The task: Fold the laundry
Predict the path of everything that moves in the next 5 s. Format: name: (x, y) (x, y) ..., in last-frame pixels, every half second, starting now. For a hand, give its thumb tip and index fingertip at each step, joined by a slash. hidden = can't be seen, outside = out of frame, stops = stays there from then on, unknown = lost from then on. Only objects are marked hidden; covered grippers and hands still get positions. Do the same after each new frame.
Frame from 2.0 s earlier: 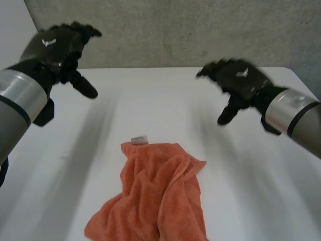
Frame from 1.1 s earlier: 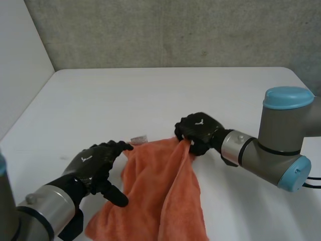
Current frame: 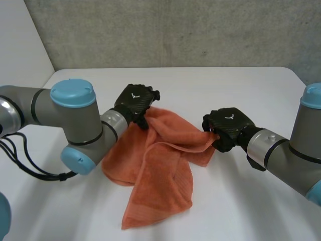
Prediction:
orange towel: (158, 163) (158, 162) (158, 162) (158, 161) (156, 138) (157, 120) (171, 126) (178, 129) stops
left robot hand: (146, 128)/(158, 98) (130, 182)/(134, 150) (124, 220)/(129, 186) (135, 210)/(137, 188) (108, 144)/(110, 127) (85, 97)/(88, 84) (81, 130)/(84, 115) (70, 139)/(73, 125) (64, 136)/(66, 124) stops
right robot hand: (215, 144)/(207, 131) (219, 138)/(212, 125) (219, 140)/(212, 126) (218, 141)/(211, 128) (228, 107)/(221, 94) (235, 90)/(228, 76) (231, 144)/(219, 120) (254, 161)/(239, 134) (269, 161)/(255, 138) (268, 163)/(258, 146) (269, 153)/(263, 140)

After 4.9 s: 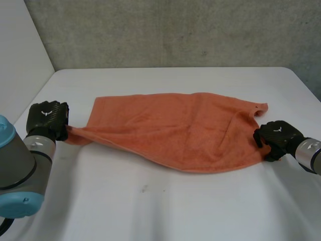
orange towel: (179, 130) (176, 124) (190, 150) (190, 145) (190, 141) (190, 136) (190, 131) (184, 133) (177, 135) (171, 136) (165, 138)
left robot hand: (65, 138)/(67, 126) (65, 139)/(67, 126) (60, 165)/(65, 153) (70, 158)/(76, 139) (80, 152)/(88, 125) (90, 146)/(99, 111) (100, 140)/(110, 98) (100, 138)/(111, 94) (99, 137)/(109, 93) (102, 136)/(113, 92) (105, 135)/(116, 91)
right robot hand: (267, 159)/(260, 146) (277, 129)/(274, 120) (318, 178)/(312, 170) (312, 170)/(307, 162) (306, 162)/(302, 153) (300, 154)/(298, 145) (295, 146)/(293, 136) (229, 145)/(221, 132) (149, 145)/(132, 130) (150, 140)/(136, 122) (152, 135)/(139, 115)

